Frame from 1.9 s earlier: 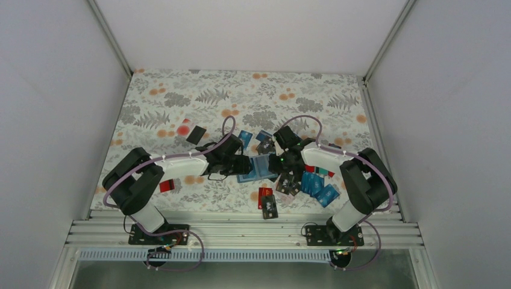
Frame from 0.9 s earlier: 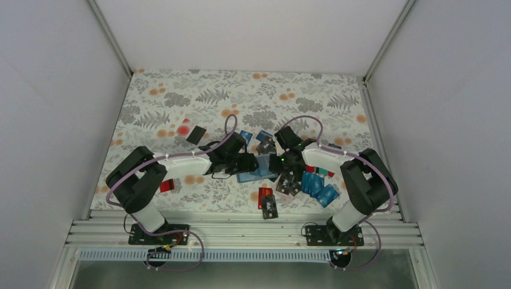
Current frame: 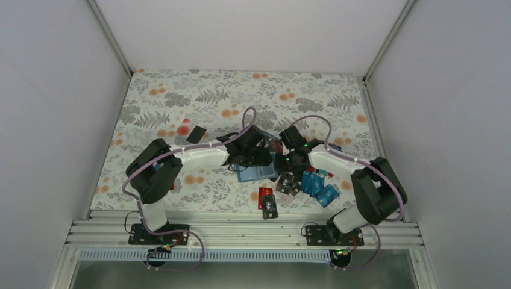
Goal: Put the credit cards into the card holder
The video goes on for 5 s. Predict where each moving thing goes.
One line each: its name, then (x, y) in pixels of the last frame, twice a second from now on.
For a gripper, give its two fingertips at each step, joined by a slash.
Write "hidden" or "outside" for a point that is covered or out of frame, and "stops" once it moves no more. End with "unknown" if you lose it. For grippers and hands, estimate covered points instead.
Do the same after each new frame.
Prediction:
robot's left gripper: (258, 161)/(272, 160) (270, 161)/(283, 161) (270, 156)/(284, 157) (258, 170)/(272, 175) (246, 181)/(260, 186) (241, 181)/(255, 186) (241, 181)/(255, 186) (244, 183)/(257, 187) (260, 191)/(267, 195) (264, 198)/(270, 201) (264, 201)/(269, 204)
robot's right gripper: (275, 167)/(283, 167) (284, 158)/(295, 160) (278, 172)/(290, 175) (271, 194)/(283, 195) (266, 215)/(288, 212) (261, 217)/(283, 215) (271, 215)/(279, 215) (268, 209)/(278, 210) (267, 215)/(276, 220) (265, 213)/(271, 219) (263, 214)/(266, 216)

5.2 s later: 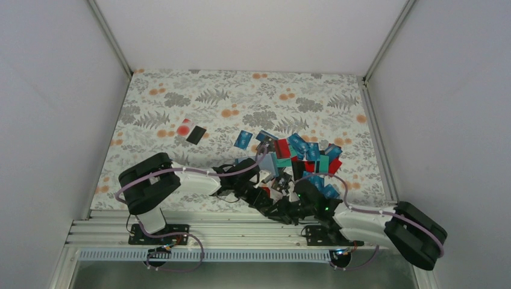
robot's left gripper: (265, 201)/(270, 205) (265, 200)/(271, 203) (262, 198)/(268, 200) (255, 185)/(262, 187) (252, 189)/(259, 192) (255, 204)/(262, 208) (260, 207)/(267, 211) (263, 210)/(269, 213) (268, 216)/(273, 218) (261, 195)/(269, 199) (263, 201)/(271, 205)
robot's right gripper: (265, 213)/(268, 216) (268, 209)/(271, 212) (270, 205)/(271, 207) (266, 187)/(268, 188) (273, 195)/(276, 196) (274, 216)/(282, 220) (267, 213)/(275, 219) (267, 213)/(272, 218) (270, 211)/(272, 213) (269, 212)/(276, 219) (264, 211)/(272, 218)

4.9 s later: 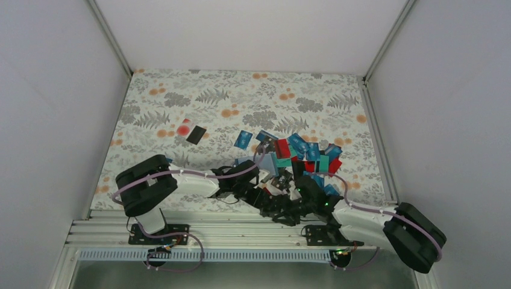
black patterned credit card: (271, 205) (273, 203) (274, 196) (267, 165) (258, 157) (256, 155) (257, 155) stops
black credit card: (281, 183) (281, 183) (278, 186) (266, 176) (258, 180) stops
robot's left gripper: (264, 201)/(271, 205) (265, 207)/(272, 211) (254, 181)/(262, 184) (241, 159)/(250, 161) (245, 159)/(251, 162) (252, 158)/(252, 158) (252, 157)/(252, 157) (250, 157)/(252, 158) (229, 162)/(240, 163) (229, 169)/(239, 170) (236, 169)/(242, 169)
robot's right gripper: (264, 210)/(273, 219) (268, 212)/(270, 214) (274, 202)/(275, 202) (264, 176)/(265, 177) (257, 170)/(258, 169) (255, 171)/(256, 170) (259, 155)/(261, 154) (260, 155)/(261, 155) (266, 159)/(267, 159) (263, 155)/(263, 155) (262, 156)/(262, 156)

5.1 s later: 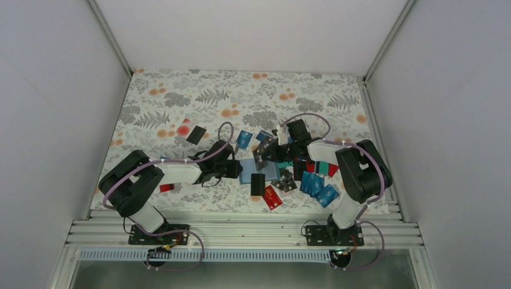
black patterned credit card: (261, 156) (261, 159) (260, 163) (259, 167) (257, 169) (256, 170) (254, 171) stops
black credit card: (258, 184) (259, 187) (259, 189) (259, 190) (258, 192) stops
robot's left gripper: (238, 169)/(242, 169) (241, 169)/(241, 169) (241, 169)/(241, 169) (241, 168)/(242, 168) (242, 168)/(242, 168) (242, 168)/(242, 168) (242, 168)/(242, 168) (242, 168)/(243, 168) (241, 169)/(242, 169) (232, 170)/(241, 170) (221, 168)/(240, 169)
robot's right gripper: (262, 157)/(263, 157) (262, 159)/(263, 159) (261, 167)/(262, 167) (260, 168)/(261, 168) (257, 169)/(258, 170) (256, 167)/(263, 169) (252, 173)/(260, 175) (251, 172)/(260, 173) (251, 171)/(262, 173) (257, 170)/(271, 171) (259, 187)/(278, 188)

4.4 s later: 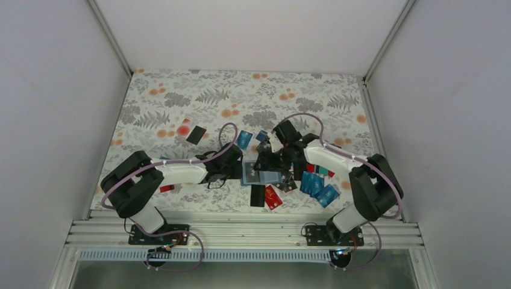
black credit card: (257, 196) (257, 196) (257, 196) (257, 196) (257, 196) (257, 195) (258, 195) (257, 191) (254, 181) (251, 176) (251, 175)
robot's left gripper: (235, 170)/(241, 170) (224, 168)/(240, 169) (215, 169)/(237, 172) (211, 171)/(233, 175) (210, 173)/(232, 176) (210, 173)/(232, 176) (209, 173)/(231, 176) (213, 170)/(234, 173) (232, 172)/(244, 177) (240, 174)/(247, 177) (245, 173)/(248, 174)
robot's right gripper: (254, 169)/(268, 169) (260, 183)/(278, 184) (248, 190)/(269, 191) (248, 190)/(269, 192) (250, 190)/(267, 191) (251, 190)/(266, 191) (252, 189)/(266, 190) (251, 185)/(265, 186) (248, 173)/(262, 175) (246, 165)/(259, 167) (246, 167)/(259, 169)

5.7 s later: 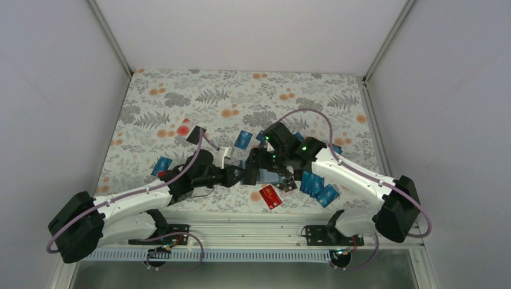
black credit card: (250, 174) (253, 173) (255, 170) (255, 171) (255, 172) (256, 172) (258, 170) (259, 169) (260, 168) (263, 169) (264, 169)
robot's left gripper: (247, 172)/(247, 172) (252, 171)/(252, 171) (252, 169)/(252, 169) (254, 170)/(254, 170) (253, 171)/(254, 171) (255, 170)/(255, 170) (256, 169)/(256, 169) (258, 168)/(258, 168) (259, 167)/(259, 167) (263, 170)/(263, 170) (264, 170)/(264, 170)
robot's right gripper: (247, 162)/(267, 166) (269, 155)/(286, 160) (273, 156)/(284, 159) (274, 163)/(282, 165) (274, 164)/(281, 166) (275, 164)/(281, 166) (276, 167)/(280, 168) (277, 168)/(280, 169) (277, 168)/(281, 169) (280, 169)/(286, 171) (286, 174)/(287, 174)

